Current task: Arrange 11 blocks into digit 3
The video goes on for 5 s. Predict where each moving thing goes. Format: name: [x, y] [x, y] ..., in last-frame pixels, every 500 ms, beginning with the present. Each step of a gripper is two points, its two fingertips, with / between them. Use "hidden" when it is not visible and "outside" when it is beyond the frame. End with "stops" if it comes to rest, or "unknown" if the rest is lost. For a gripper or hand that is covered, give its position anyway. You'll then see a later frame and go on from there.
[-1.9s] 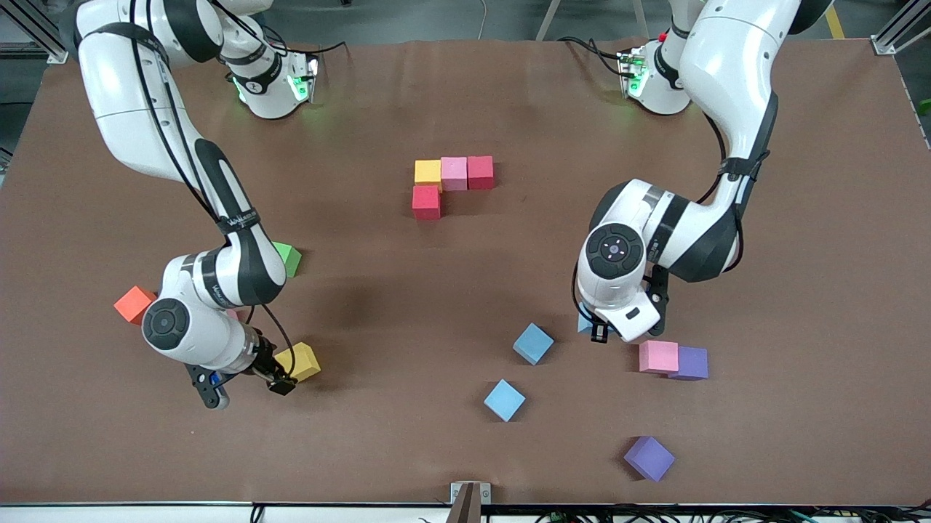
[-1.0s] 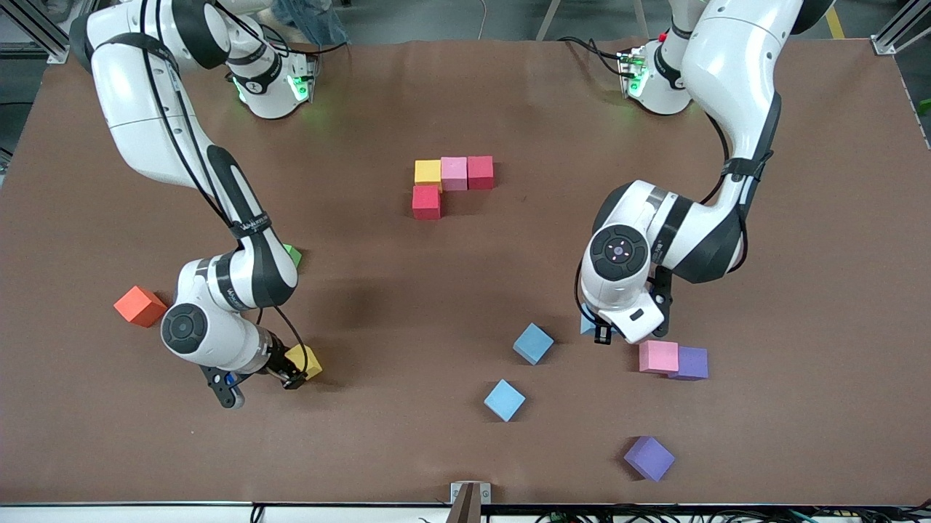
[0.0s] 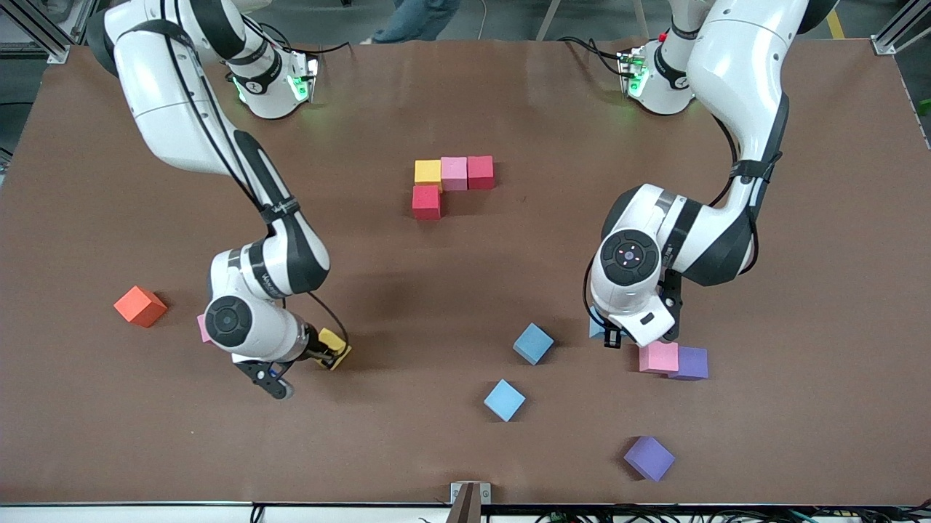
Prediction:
yellow block: [332, 347] [380, 312] [421, 269] [428, 256] [428, 248] [428, 242] [428, 233] [428, 232] stops
light blue block: [605, 323] [610, 325] [614, 327] [612, 325] [611, 324] [611, 324] [610, 324] [606, 321] [592, 312] [560, 296] [535, 281]
robot's left gripper: [611, 329]/[612, 315] [614, 330]/[615, 316] [620, 331]/[621, 317] [620, 330]/[620, 316] [619, 330]/[619, 316] [618, 329]/[619, 315] [617, 329]/[618, 315] [616, 329]/[617, 315] [602, 318]/[603, 304] [561, 297]/[562, 284] [540, 284]/[540, 271]
robot's right gripper: [318, 343]/[333, 355] [383, 306]/[403, 309] [410, 264]/[429, 262] [417, 252]/[435, 249] [415, 246]/[433, 242] [416, 239]/[434, 235] [419, 231]/[437, 228] stops

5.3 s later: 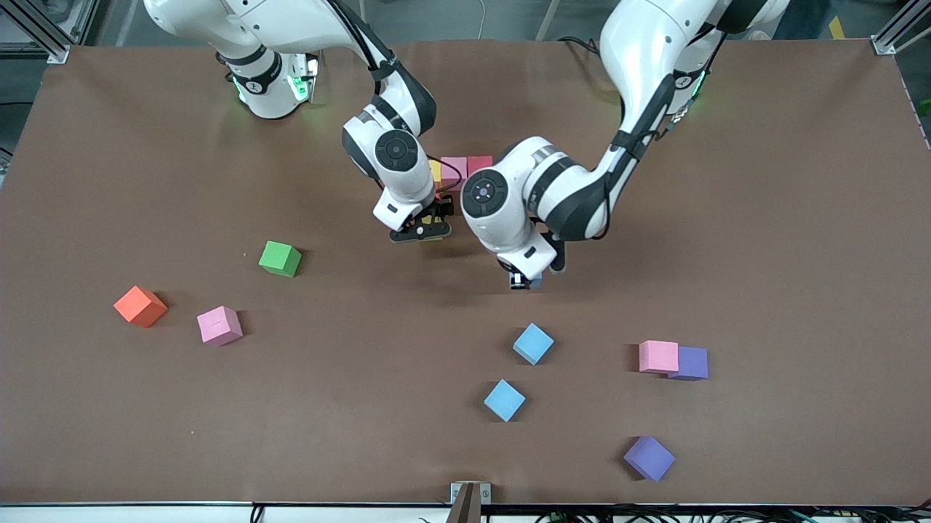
light blue block: [525, 273] [516, 264] [513, 263] [478, 242] [460, 228] [456, 225] stops
green block: [281, 260] [281, 260] hidden [281, 260] [281, 260] [281, 260] [281, 260] [281, 260] [281, 260] [281, 265] [304, 285]
robot's left gripper: [527, 275]/[526, 263] [516, 268]/[516, 255] [514, 267]/[514, 255] [474, 243]/[474, 231] [461, 232]/[462, 221] [457, 226]/[458, 215] [456, 229]/[457, 219] [453, 232]/[455, 214] [448, 237]/[451, 203] [465, 254]/[476, 218] [513, 304]/[534, 269]
robot's right gripper: [413, 223]/[441, 218] [412, 228]/[449, 223] [320, 268]/[361, 276] [238, 277]/[277, 287] [255, 263]/[292, 271] [259, 258]/[296, 261] [249, 261]/[285, 265] [252, 259]/[288, 263] [255, 261]/[290, 265] [267, 263]/[289, 266] [278, 293]/[301, 294]

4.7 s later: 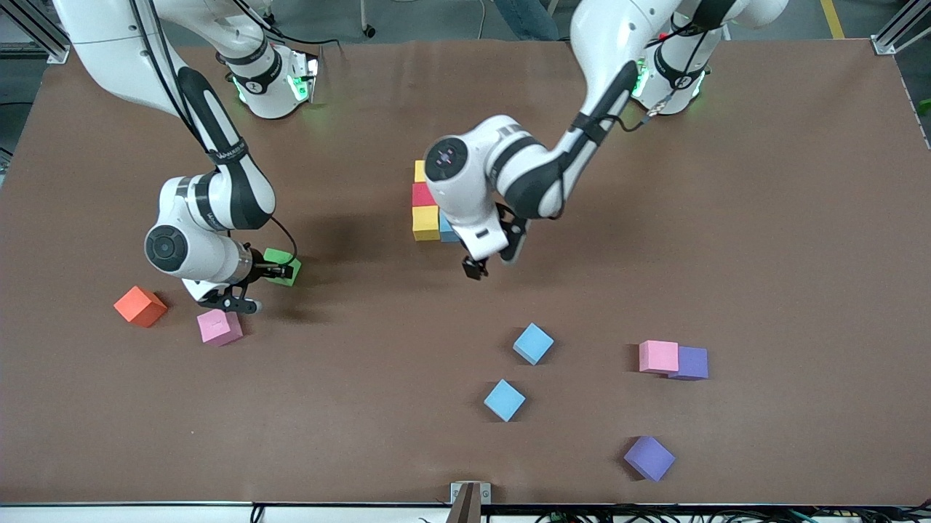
green block: [281, 267] [317, 293] [359, 289] hidden hidden hidden [423, 254] stops
light blue block: [534, 344] [534, 344] [534, 344] [534, 344] [537, 344] [539, 345] [539, 331] [531, 305] [528, 294] [524, 281] [520, 268]
robot's left gripper: [484, 274]/[498, 237] [523, 323]/[546, 290] [528, 351]/[552, 321] [524, 353]/[548, 325] [535, 352]/[545, 340] [538, 355]/[544, 348] [543, 339]/[548, 331] [534, 308]/[538, 300] [532, 296]/[535, 288] [529, 279]/[530, 270] [527, 263]/[528, 255]
robot's right gripper: [265, 272]/[287, 275] [301, 297]/[324, 295] [349, 294]/[373, 292] [396, 278]/[419, 277] [411, 269]/[433, 268] [409, 267]/[431, 266] [410, 263]/[432, 261] stops

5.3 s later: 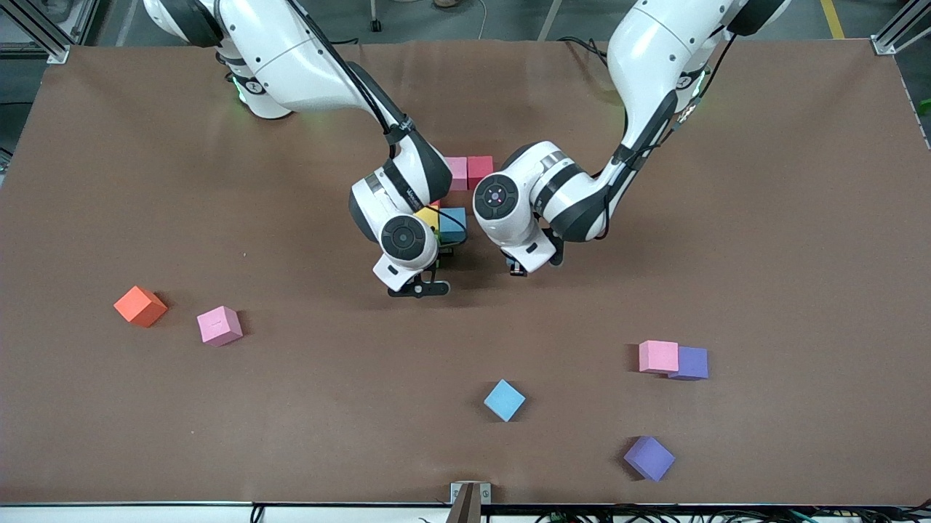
light blue block: [518, 260] [505, 247] [505, 244] [504, 242] [493, 232] [489, 229] [485, 227] [482, 224] stops
robot's left gripper: [525, 258]/[525, 249] [509, 245]/[509, 236] [510, 243]/[510, 235] [509, 241]/[509, 233] [499, 233]/[498, 225] [491, 233]/[491, 225] [487, 230]/[487, 222] [484, 229]/[484, 221] [482, 228]/[483, 220] [483, 231]/[483, 216] [482, 237]/[482, 208]
robot's right gripper: [414, 256]/[436, 255] [411, 254]/[438, 253] [406, 254]/[443, 253] [384, 261]/[423, 263] [307, 291]/[346, 302] [206, 330]/[246, 332] [179, 339]/[220, 334] [181, 343]/[220, 328] [191, 334]/[228, 319] [197, 335]/[234, 319] [204, 336]/[233, 324]

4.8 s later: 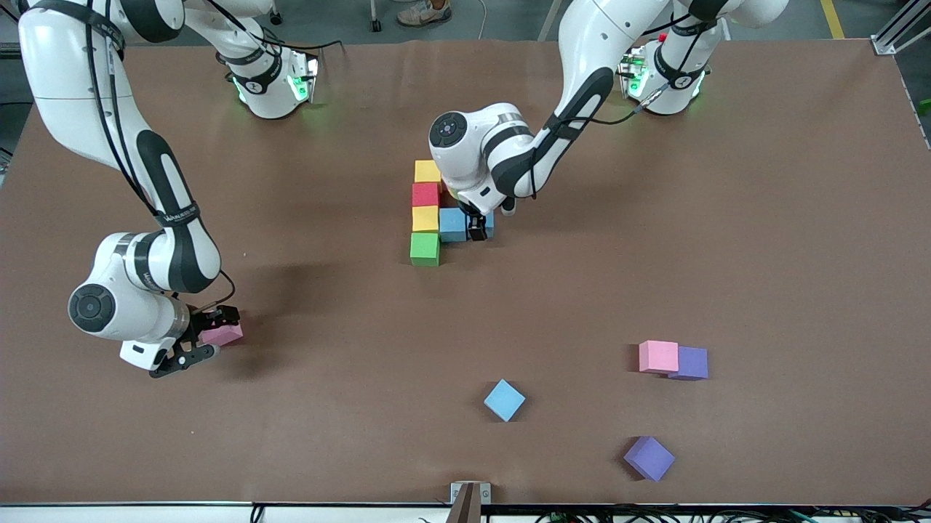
pink block: [220, 327] [244, 334] [269, 341] [334, 327] [395, 308] [413, 299] [420, 291] [425, 285] [425, 283] stops
pink block: [659, 357] [659, 357] [659, 357] [659, 357] [659, 357] [659, 357] [659, 357] [659, 357] [658, 356] [655, 369] [608, 360]
robot's left gripper: [483, 235]/[483, 210] [483, 235]/[484, 205] [515, 268]/[518, 234] [605, 333]/[600, 292] [651, 367]/[646, 325] [655, 371]/[652, 331] [655, 373]/[653, 333] [664, 376]/[661, 336] [663, 367]/[661, 347] [664, 376]/[662, 365] [615, 369]/[614, 357]
robot's right gripper: [197, 337]/[234, 322] [208, 335]/[231, 326] [231, 349]/[253, 345] [328, 327]/[350, 328] [390, 308]/[412, 310] [402, 300]/[424, 301] [413, 290]/[433, 290] [415, 286]/[435, 286] [414, 285]/[435, 285] stops

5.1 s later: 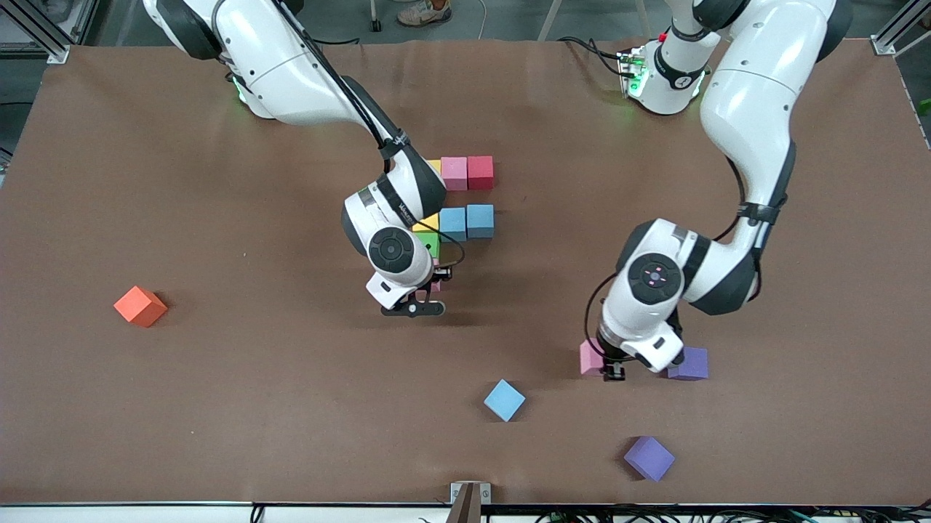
pink block: [599, 359] [562, 340] [526, 322] [503, 308] [499, 305] [495, 302] [486, 295] [473, 289] [460, 276] stops
robot's left gripper: [605, 366]/[604, 354] [566, 347]/[565, 335] [531, 327]/[530, 316] [506, 311]/[504, 300] [503, 308]/[501, 297] [499, 305]/[497, 295] [487, 297]/[486, 286] [478, 293]/[477, 282] [461, 279]/[461, 269] stops
robot's right gripper: [415, 278]/[436, 278] [415, 278]/[436, 277] [415, 277]/[436, 277] [415, 277]/[436, 276] [415, 275]/[435, 275] [404, 272]/[440, 271] [386, 292]/[427, 293] [250, 320]/[290, 334] [94, 310]/[146, 319] [24, 250]/[82, 257] [30, 244]/[87, 249]

